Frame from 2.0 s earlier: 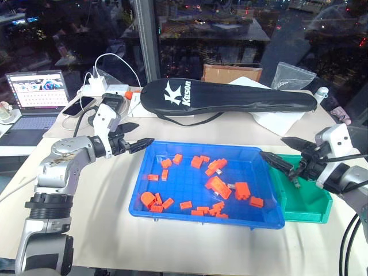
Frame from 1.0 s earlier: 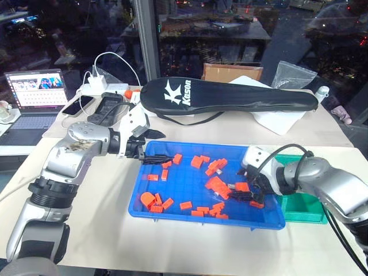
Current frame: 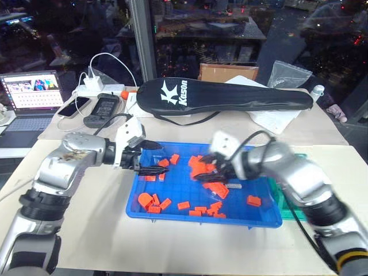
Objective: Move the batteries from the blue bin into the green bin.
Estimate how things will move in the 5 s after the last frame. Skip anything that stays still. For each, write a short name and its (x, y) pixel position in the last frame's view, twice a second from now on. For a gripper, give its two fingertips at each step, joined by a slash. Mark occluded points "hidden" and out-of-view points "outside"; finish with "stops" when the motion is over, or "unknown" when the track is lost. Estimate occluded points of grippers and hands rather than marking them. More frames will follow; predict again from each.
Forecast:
square orange block: (199, 171) (179, 178) stops
grey battery: (235, 186) (235, 186) (235, 186) (235, 186) (271, 152) (285, 186) hidden hidden hidden (284, 191) (284, 191)
large orange block: (218, 187) (218, 187) (218, 187) (218, 187) (218, 187) (218, 187) (218, 187) (218, 187) (222, 186) (240, 177) (243, 177)
left gripper: (169, 170)/(163, 147) (167, 172)/(160, 150) (173, 175)/(168, 151) (173, 175)/(169, 152) (175, 175)/(171, 152) (178, 174)/(175, 151) (176, 174)/(173, 150) (174, 173)/(171, 149) (173, 171)/(170, 148) (175, 171)/(172, 148) (178, 171)/(174, 148)
right gripper: (194, 177)/(199, 160) (187, 185)/(193, 162) (233, 197)/(239, 174) (230, 189)/(232, 183) (270, 156)/(273, 150) (286, 182)/(289, 174) (265, 177)/(275, 160) (229, 183)/(238, 168) (212, 186)/(218, 174) (231, 175)/(237, 165) (212, 181)/(227, 163)

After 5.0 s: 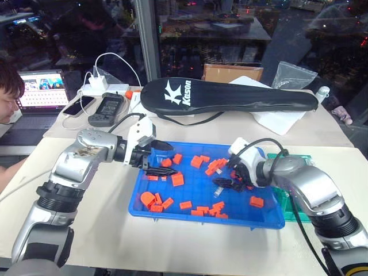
grey battery: (220, 189) (220, 189) (252, 183) (285, 177) (287, 188) (288, 191) hidden hidden hidden hidden hidden
long orange block: (216, 167) (216, 167) (216, 167) (216, 167) (216, 167) (216, 167) (216, 167) (217, 165) (223, 174) (224, 195) (223, 197)
left gripper: (178, 171)/(174, 148) (177, 170)/(171, 146) (182, 169)/(179, 144) (188, 167)/(187, 141) (185, 167)/(184, 142) (175, 171)/(172, 147) stops
right gripper: (212, 181)/(227, 163) (212, 195)/(222, 178) (243, 188)/(255, 174) (274, 181)/(287, 169) (269, 182)/(286, 163) (220, 177)/(230, 159) (217, 172)/(223, 160) (215, 169)/(219, 159) (220, 178)/(224, 167) (217, 186)/(222, 171) (208, 171)/(219, 154)

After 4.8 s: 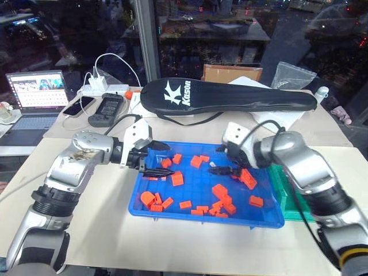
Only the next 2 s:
grey battery: (216, 168) (216, 168) (219, 162) (278, 160) (294, 185)
left gripper: (175, 172)/(171, 148) (174, 172)/(170, 149) (174, 172)/(170, 148) (185, 161)/(180, 138) (189, 153)/(182, 130)
right gripper: (208, 170)/(216, 150) (209, 172)/(224, 160) (216, 164)/(222, 157) (275, 162)/(282, 156) (285, 173)/(300, 163)

